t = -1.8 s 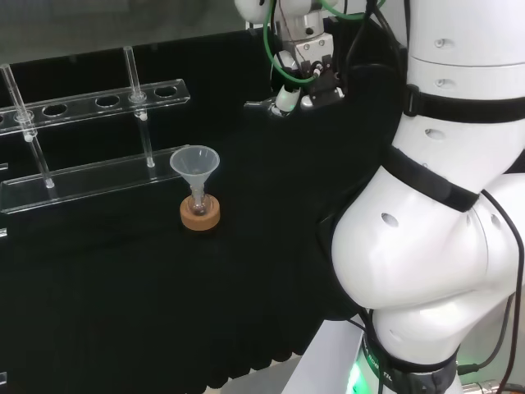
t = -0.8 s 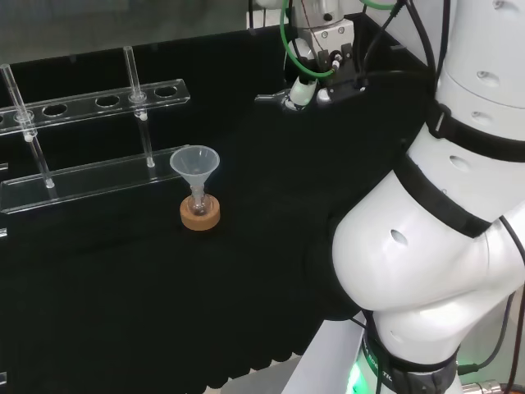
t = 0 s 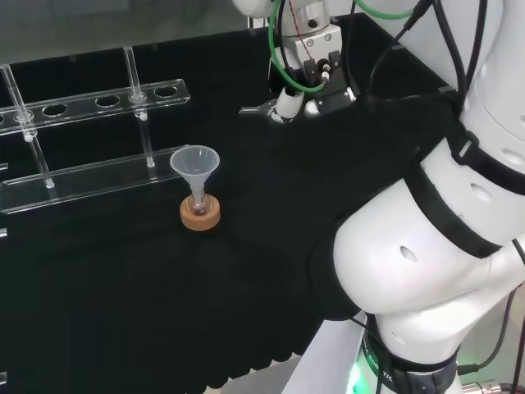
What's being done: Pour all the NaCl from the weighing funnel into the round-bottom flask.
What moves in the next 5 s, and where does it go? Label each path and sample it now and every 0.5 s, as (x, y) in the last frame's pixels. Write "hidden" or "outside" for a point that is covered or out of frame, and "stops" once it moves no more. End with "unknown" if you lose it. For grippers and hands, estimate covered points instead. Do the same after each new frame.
glass weighing funnel: (264, 109) (245, 125) (239, 134) (237, 139) (236, 141) (232, 142) (227, 143) (224, 144) (221, 144) stops
robot's hand: (281, 111) (263, 124) (257, 133) (254, 139) (254, 139) (248, 137) (245, 137) (243, 137) (241, 137) (238, 136) (235, 136)

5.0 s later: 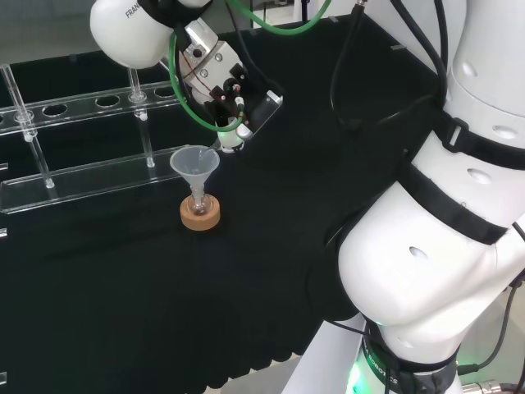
glass weighing funnel: (218, 144) (219, 144) (219, 144) (219, 145) (218, 146) (214, 151) (211, 154) (210, 154) (208, 155) stops
robot's hand: (235, 136) (236, 136) (236, 134) (235, 134) (239, 133) (234, 137) (232, 136) (230, 135) (228, 135) (227, 135) (224, 134)

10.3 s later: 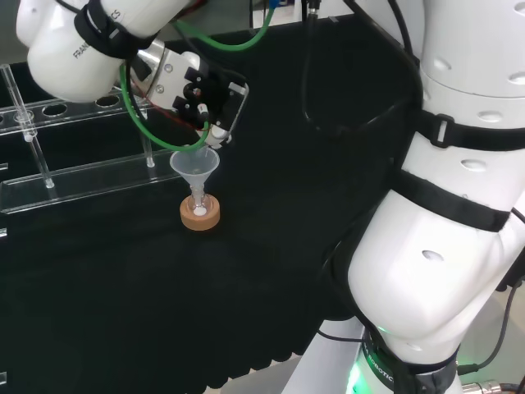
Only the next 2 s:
glass weighing funnel: (207, 148) (224, 138) (244, 128) (265, 119) (235, 120)
robot's hand: (223, 125) (230, 119) (261, 118) (293, 109) (258, 113)

